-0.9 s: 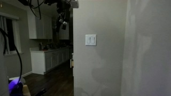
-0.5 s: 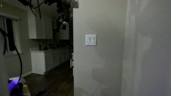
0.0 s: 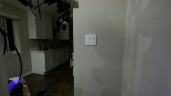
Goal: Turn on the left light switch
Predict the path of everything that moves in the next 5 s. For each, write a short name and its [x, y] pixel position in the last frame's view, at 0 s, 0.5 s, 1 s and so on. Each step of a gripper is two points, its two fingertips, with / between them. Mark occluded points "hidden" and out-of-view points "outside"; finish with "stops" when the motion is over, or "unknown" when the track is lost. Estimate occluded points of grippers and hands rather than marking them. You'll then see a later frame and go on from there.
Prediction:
gripper: [64, 29]/[58, 32] [66, 31]/[60, 33] [82, 37]/[74, 38] [88, 42]/[79, 41] [89, 46]/[81, 44] [90, 46]/[82, 44] [92, 42]/[83, 41] [91, 41]/[86, 41] [89, 40]/[89, 40] stops

